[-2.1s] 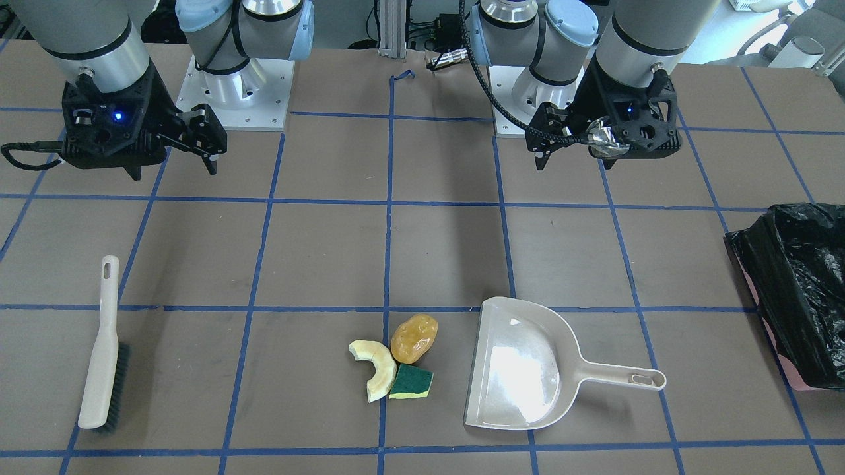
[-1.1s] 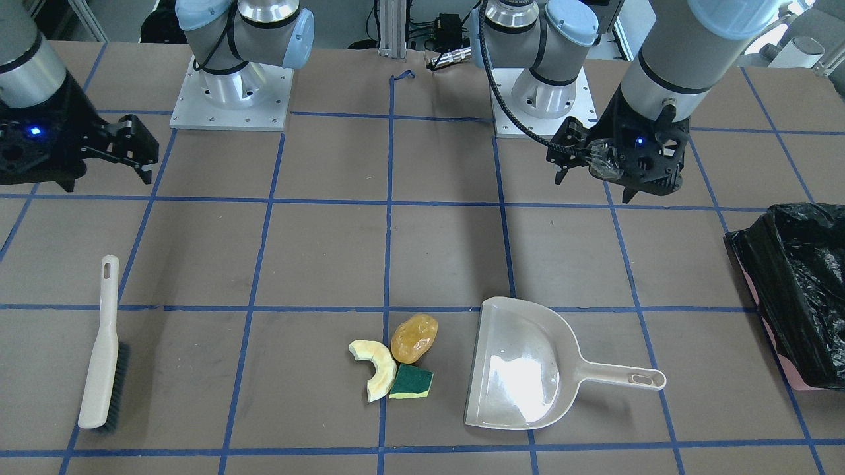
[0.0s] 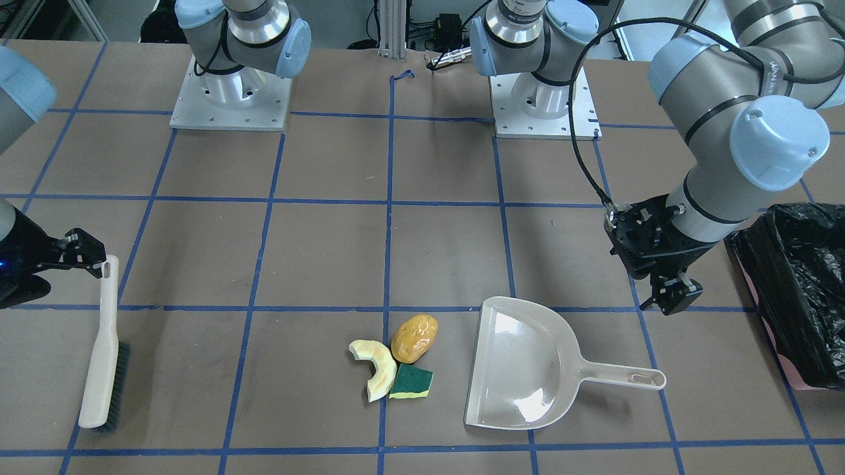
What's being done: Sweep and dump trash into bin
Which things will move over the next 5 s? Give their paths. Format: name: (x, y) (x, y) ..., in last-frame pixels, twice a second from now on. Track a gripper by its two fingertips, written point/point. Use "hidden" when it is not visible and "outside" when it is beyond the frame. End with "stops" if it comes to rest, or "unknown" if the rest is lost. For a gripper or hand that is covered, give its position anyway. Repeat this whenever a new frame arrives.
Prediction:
white hand brush: (103, 359) (103, 359) (103, 359) (104, 359) (109, 357) (121, 356) (139, 355) (158, 355) (203, 346) (254, 335) (290, 328)
robot's left gripper: (642, 305)/(614, 256) (634, 348)/(619, 297) (635, 382)/(622, 328) (642, 379)/(630, 326) (635, 382)/(626, 329) (631, 384)/(622, 333) (624, 382)/(615, 333) (624, 382)/(616, 341) (634, 391)/(625, 348) (638, 400)/(630, 355) (635, 400)/(627, 355)
robot's right gripper: (98, 274)/(34, 293) (126, 282)/(70, 297) (135, 287)/(82, 298) (133, 288)/(91, 297) (129, 289)/(100, 295) (123, 290)/(108, 293) (134, 290)/(119, 292) (180, 288)/(166, 288) (229, 281)/(214, 281) (279, 272)/(265, 270) (316, 261)/(302, 260)

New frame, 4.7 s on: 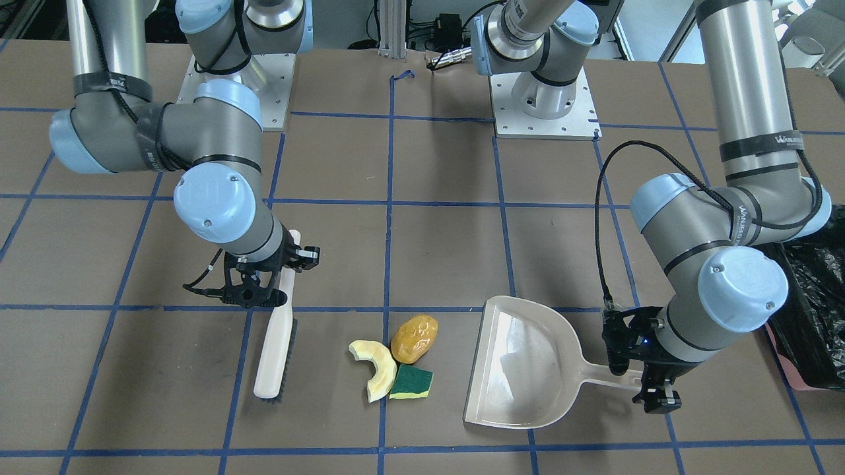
white hand brush: (279, 330) (301, 327) (324, 324) (335, 328) (365, 329) (407, 328) (449, 328) (466, 325) (466, 321) (462, 317) (408, 307)
brown potato: (415, 338) (415, 338) (415, 338) (415, 338) (437, 340) (471, 343) (505, 347) (519, 346) stops
pale curved melon slice: (376, 367) (376, 367) (376, 367) (377, 367) (402, 370) (439, 376) (476, 382) (492, 385) stops
green and yellow sponge: (411, 383) (411, 383) (411, 383) (411, 383) (431, 390) (462, 402) (493, 415) (507, 420) (510, 421) stops
robot's left gripper: (637, 400)/(628, 355) (634, 400)/(626, 357) (626, 390)/(622, 366) stops
robot's right gripper: (300, 266)/(286, 265) (327, 257)/(313, 257) (341, 254)/(327, 254) (345, 262)/(332, 262) (368, 270)/(355, 270) (411, 276)/(397, 275) (463, 271)/(450, 269) (501, 267)/(488, 265) (504, 264)/(491, 262) (484, 256)/(471, 253) (439, 247)/(426, 243)

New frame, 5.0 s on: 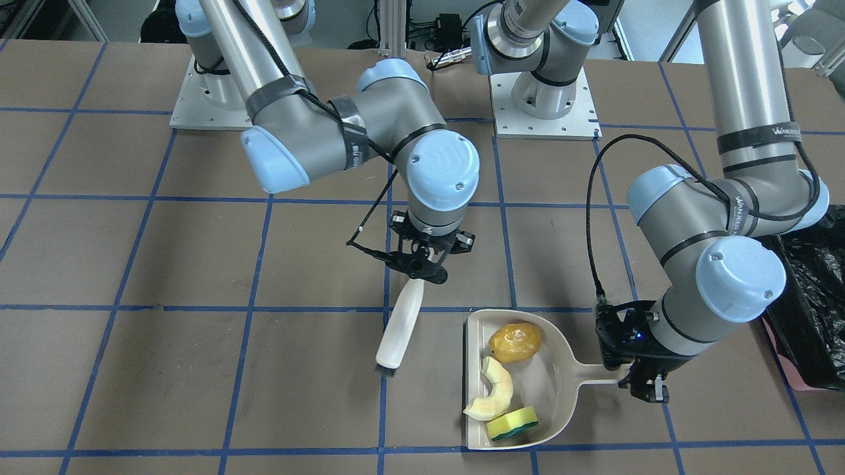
white hand brush: (405, 306) (292, 319) (179, 332) (109, 351) (93, 367) (93, 370) (96, 369) stops
beige dustpan: (531, 379) (588, 367) (644, 355) (726, 329) (805, 290) (832, 255) (840, 235) (841, 222) (841, 210) stops
brown potato: (515, 342) (568, 328) (621, 314) (707, 288) (783, 263) hidden hidden hidden (795, 264) (803, 271) (802, 272)
pale curved melon slice: (492, 391) (554, 381) (615, 371) (710, 345) (792, 318) hidden hidden hidden hidden hidden hidden
green and yellow sponge: (512, 425) (579, 412) (646, 399) (746, 368) (830, 338) hidden hidden hidden hidden hidden hidden
robot's left gripper: (622, 385)/(618, 366) (643, 380)/(637, 360) (718, 352)/(708, 332) (832, 302)/(819, 284) outside outside outside outside outside outside outside
robot's right gripper: (435, 248)/(422, 243) (325, 251)/(310, 248) (200, 261)/(185, 259) (142, 280)/(126, 278) (125, 301)/(110, 300) (127, 302)/(112, 302) (123, 301)/(108, 301) (126, 300)/(111, 300) (133, 300)/(93, 300) (105, 285)/(44, 283) (98, 260)/(34, 256)

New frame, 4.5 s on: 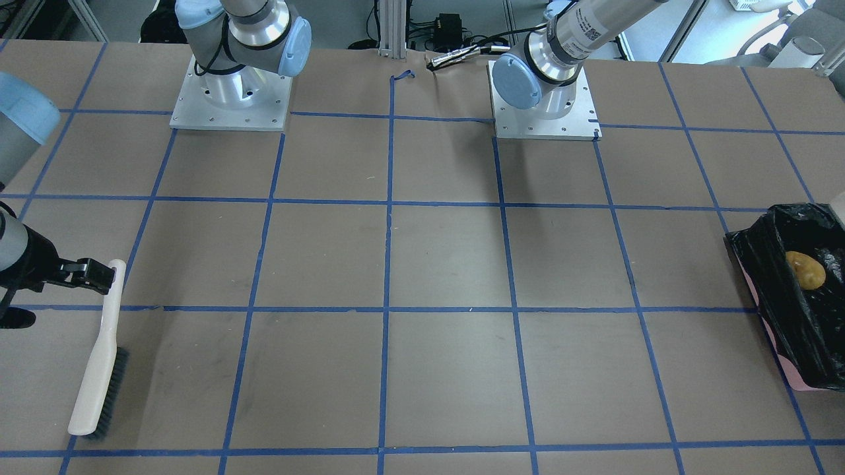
robot's right gripper: (107, 288)/(46, 286) (98, 260)/(34, 256) (101, 246)/(36, 241) (142, 217)/(73, 214) (199, 197)/(133, 197) (220, 183)/(153, 187) (244, 177)/(177, 183) (243, 167)/(176, 173) stops

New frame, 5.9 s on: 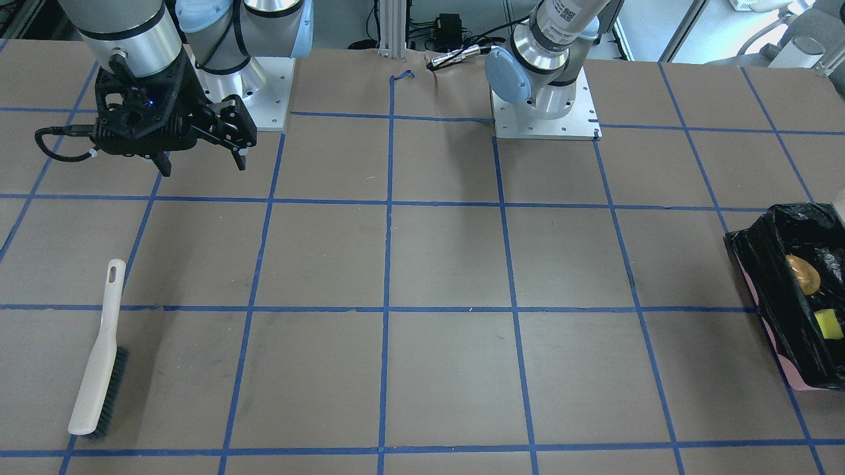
beige dustpan: (841, 205) (819, 248) (798, 292) (728, 319) (610, 328) (530, 325) (536, 334) (536, 349) (534, 364) (534, 375) (534, 375)
robot's left gripper: outside outside outside outside (728, 302)/(715, 280) (640, 333)/(636, 312) (642, 352)/(641, 332) (635, 374)/(634, 353) (628, 382)/(626, 362) (632, 386)/(627, 361) (645, 387)/(633, 350)

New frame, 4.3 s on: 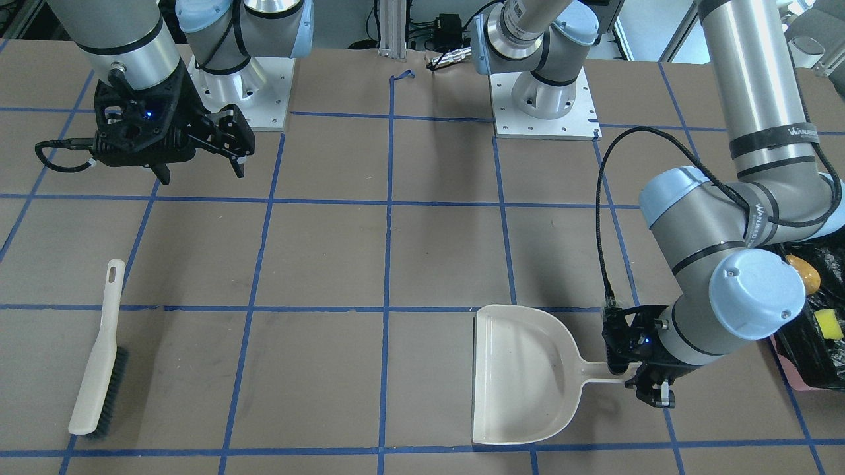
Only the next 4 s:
robot's left gripper: (629, 384)/(626, 364) (640, 391)/(632, 354) (650, 365)/(629, 330) (653, 305)/(617, 276) (630, 250)/(583, 233) (609, 211)/(556, 200) (616, 176)/(555, 169) (627, 166)/(561, 159) (632, 165)/(564, 158)

